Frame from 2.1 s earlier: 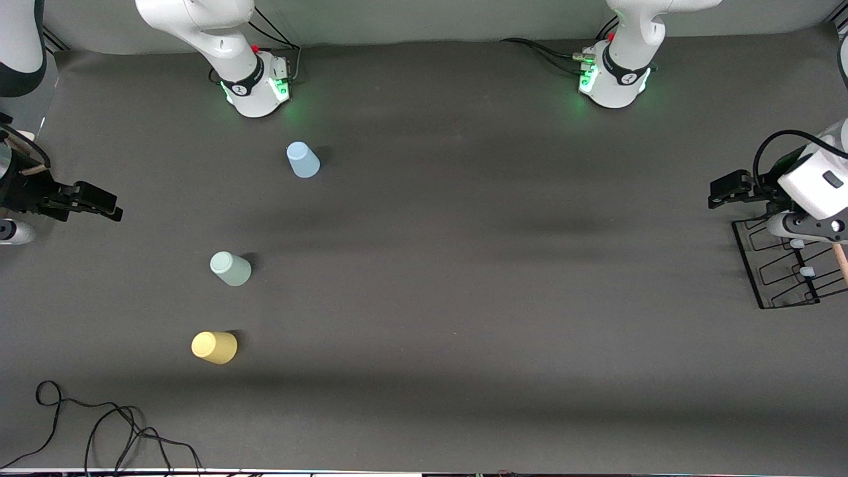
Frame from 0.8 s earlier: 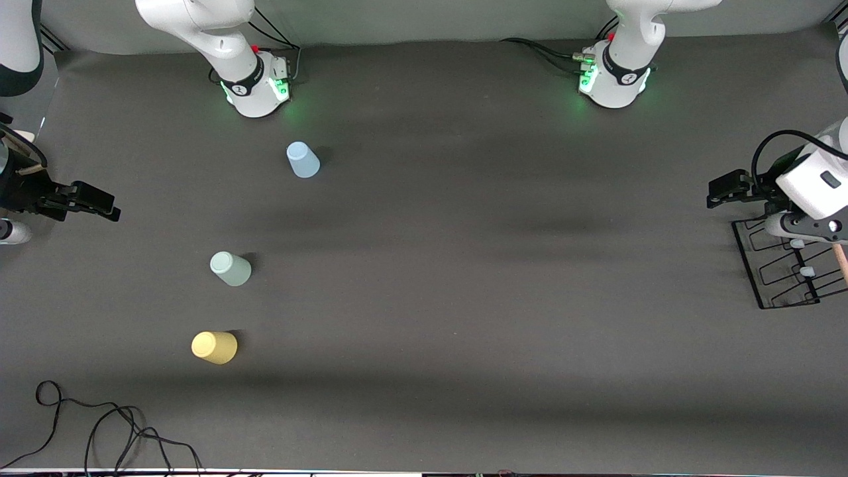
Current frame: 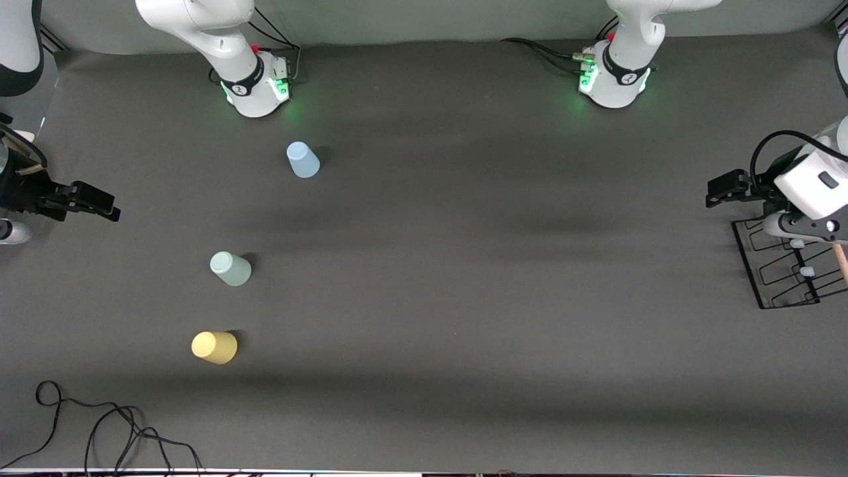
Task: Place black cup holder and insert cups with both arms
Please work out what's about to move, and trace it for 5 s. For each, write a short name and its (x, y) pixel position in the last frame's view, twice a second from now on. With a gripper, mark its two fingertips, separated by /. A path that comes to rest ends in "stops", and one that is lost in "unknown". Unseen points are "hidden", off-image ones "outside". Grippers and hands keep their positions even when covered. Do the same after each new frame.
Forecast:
black wire cup holder with wooden handle: (796, 254) (796, 254) (796, 254) (796, 254) (796, 254) (796, 254) (796, 254) (796, 254) (796, 254) (793, 254) (747, 257)
robot's left gripper: (710, 202)/(763, 209) (710, 202)/(763, 209) (710, 202)/(763, 209) (710, 202)/(763, 209) (711, 203)/(765, 209) (741, 204)/(795, 208) (798, 206)/outside (831, 229)/outside (811, 243)/outside (817, 245)/(837, 246) (808, 257)/(815, 258)

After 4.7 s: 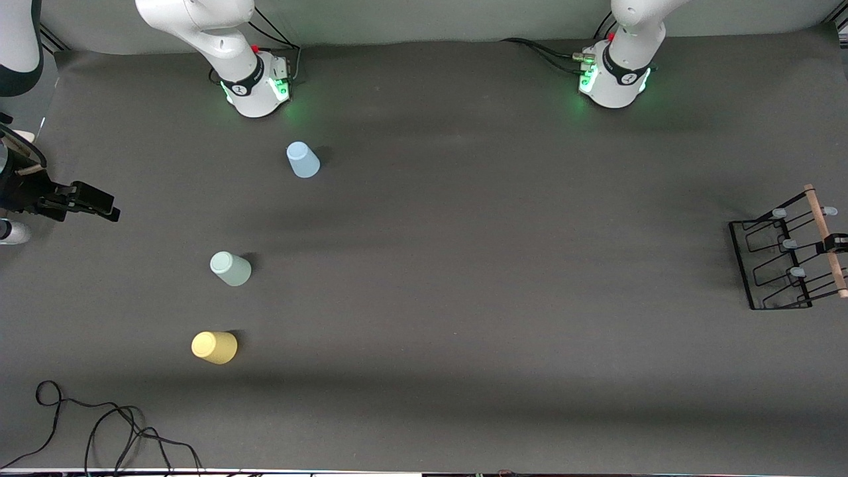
black wire cup holder with wooden handle: (790, 254) (709, 260) (629, 266) (557, 269) (517, 264) (477, 259) (454, 256) stops
robot's left gripper: (820, 249)/(827, 249) (783, 264)/(790, 265) (685, 277)/(693, 278) (566, 266)/(573, 266) (482, 253)/(489, 253) (450, 242)/(457, 242) (445, 243)/(459, 243) (456, 244)/(473, 243) (545, 226)/(574, 225) (671, 195)/(706, 198) (702, 198)/(735, 200)
robot's right gripper: (66, 216)/(116, 217) (66, 216)/(116, 217) (66, 216)/(116, 217) (67, 216)/(116, 217) (67, 216)/(116, 217) (66, 216)/(115, 217) (65, 216)/(113, 217) (70, 217)/(118, 217) (101, 202)/(146, 198) (155, 230)/(194, 226) (182, 254)/(217, 251)

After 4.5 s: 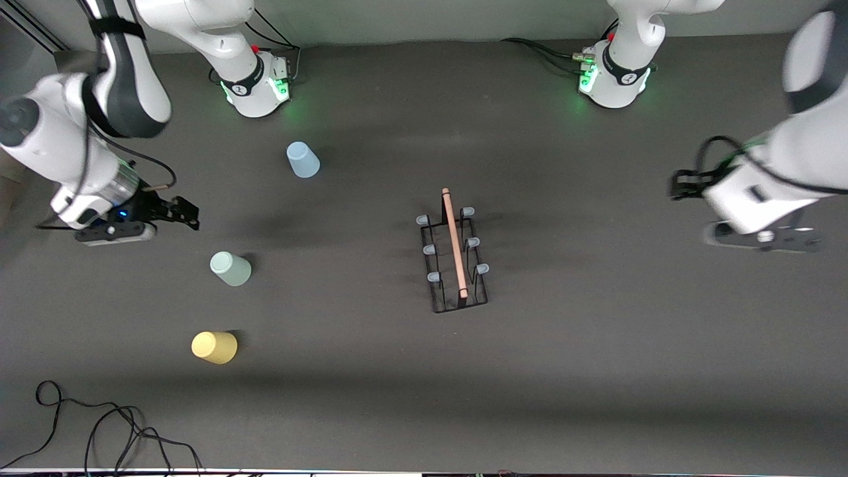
pale green cup: (231, 268) (231, 268) (231, 268) (241, 264) (270, 253) (299, 242) (337, 235) (380, 231) (422, 227) stops
robot's left gripper: (677, 194)/(712, 197) (700, 199)/(734, 200) (703, 194)/(759, 201) (705, 195)/(761, 201) (704, 195)/(761, 201) (722, 195)/(779, 199) stops
robot's right gripper: (157, 231)/(196, 227) (183, 255)/(218, 252) (197, 264)/(231, 262) (211, 267)/(234, 265) (196, 267)/(221, 264) (240, 244)/(270, 243) (370, 199)/(398, 205) (402, 191)/(429, 198) (406, 208)/(432, 215) (410, 219)/(435, 226) (400, 216)/(438, 228)

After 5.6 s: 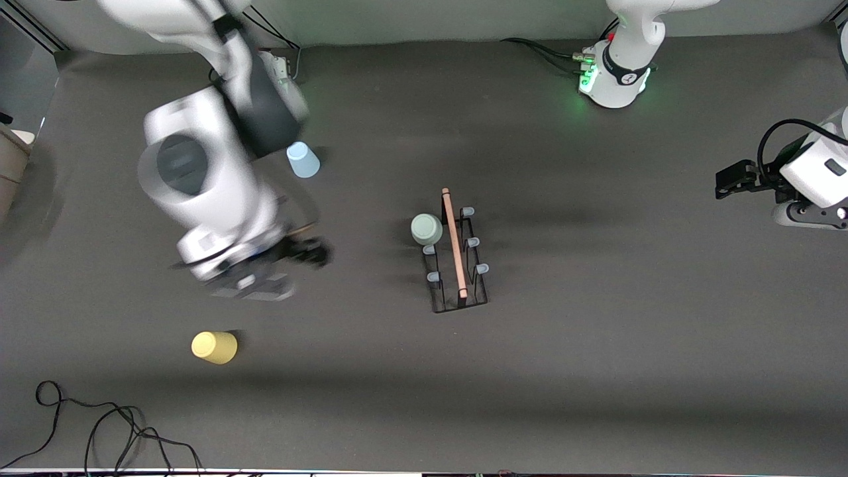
yellow cup: (215, 347) (215, 347) (215, 347) (215, 347) (213, 349) (207, 345) (264, 307) (362, 269) (421, 261) (428, 273) (432, 283)
robot's right gripper: (273, 259)/(319, 263) (141, 309)/(186, 306) (170, 332)/(209, 330) (181, 339)/(217, 337) (189, 343)/(224, 341) (188, 349)/(214, 346) (222, 304)/(251, 305) (361, 245)/(389, 253) (405, 248)/(432, 258) (413, 263)/(440, 273) (417, 271)/(443, 280)

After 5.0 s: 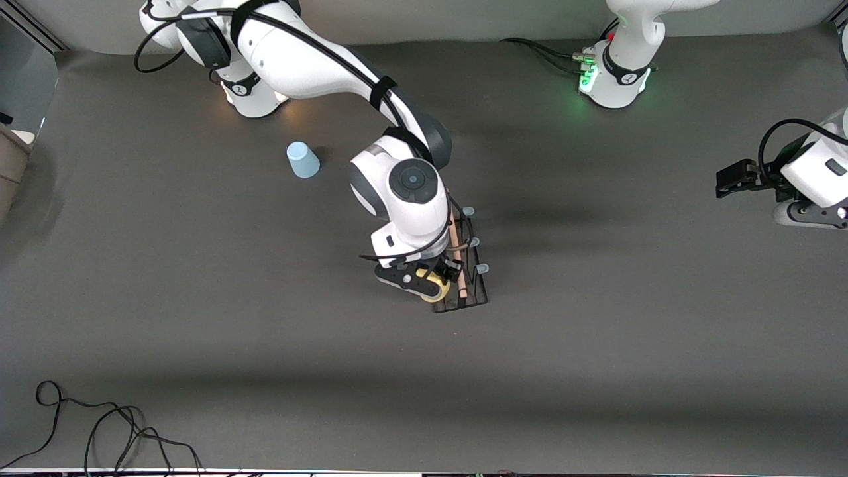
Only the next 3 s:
robot's right gripper: (417, 271)/(443, 281) (408, 268)/(446, 283) (348, 223)/(395, 235) (216, 206)/(267, 208) (93, 216)/(144, 212) (69, 216)/(118, 213) (68, 217)/(119, 213)

